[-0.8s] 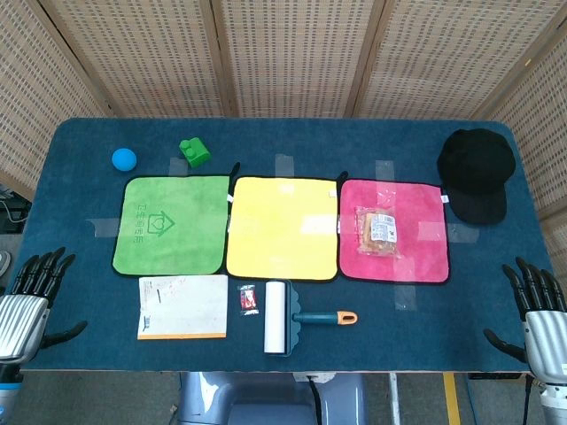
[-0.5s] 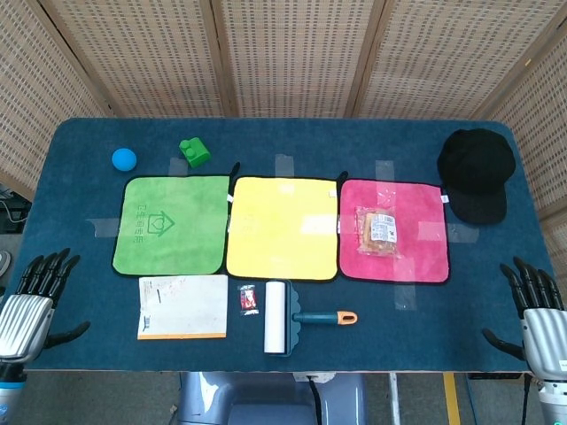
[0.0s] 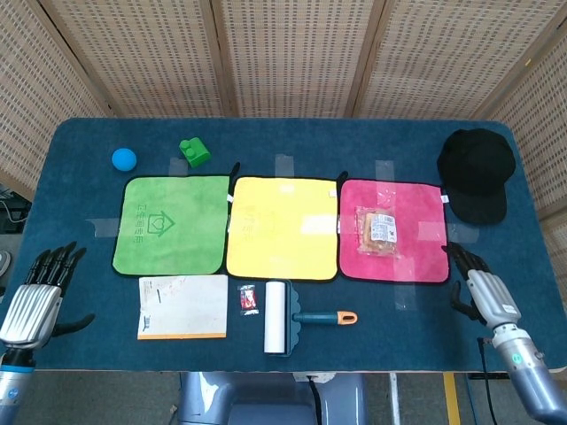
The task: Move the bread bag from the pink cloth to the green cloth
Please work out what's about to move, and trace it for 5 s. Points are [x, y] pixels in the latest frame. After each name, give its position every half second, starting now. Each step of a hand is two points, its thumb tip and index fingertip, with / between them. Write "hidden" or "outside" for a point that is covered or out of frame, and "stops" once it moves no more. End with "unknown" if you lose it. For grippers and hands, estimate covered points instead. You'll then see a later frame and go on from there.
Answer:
clear bread bag: [377, 232] [377, 232] [375, 231] [349, 228] [325, 227] [302, 226] [282, 225] [275, 224] [279, 223] stops
left robot hand: [94, 315]/[85, 249] [96, 311]/[88, 244] [95, 310]/[86, 243] [94, 309]/[84, 242] [93, 309]/[83, 242] [93, 309]/[83, 242] [93, 308]/[82, 241] [92, 308]/[80, 240] [107, 303]/[104, 236] [172, 270]/[189, 222] [253, 242]/[280, 220]
right robot hand: [458, 282]/[442, 247] [427, 255]/[415, 227] [396, 253]/[386, 228] [362, 251]/[352, 225] [334, 250]/[323, 225] [311, 248]/[299, 223] [290, 246]/[278, 222] [281, 245]/[271, 215] [343, 251]/[329, 200] [438, 287]/[430, 225] [478, 315]/[479, 251]

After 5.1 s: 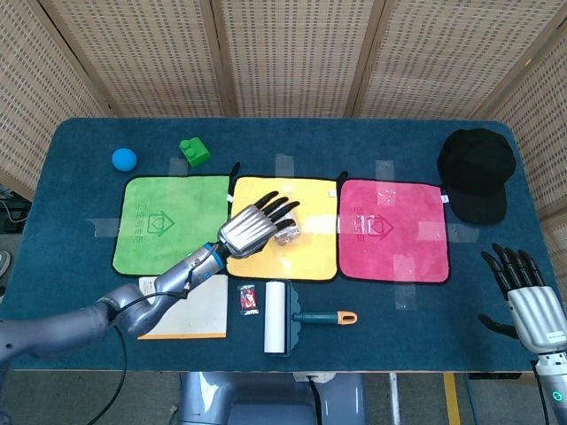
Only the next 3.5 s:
clear bread bag: [282, 223] [282, 223] [279, 221] [244, 218] [217, 217] [190, 218] [162, 223] [155, 226]
left robot hand: [268, 239]/[295, 222] [299, 239]/[318, 223] [295, 242]/[303, 236] [258, 235]/[266, 230] [225, 233]/[233, 226] [195, 234]/[203, 226] [166, 235]/[174, 225] [165, 227]/[179, 199]
right robot hand: [479, 317]/[482, 253] [490, 313]/[498, 249] [493, 312]/[503, 247] [487, 312]/[496, 248] [484, 313]/[491, 249] [480, 314]/[486, 250] [475, 316]/[480, 253] [472, 319]/[475, 255]

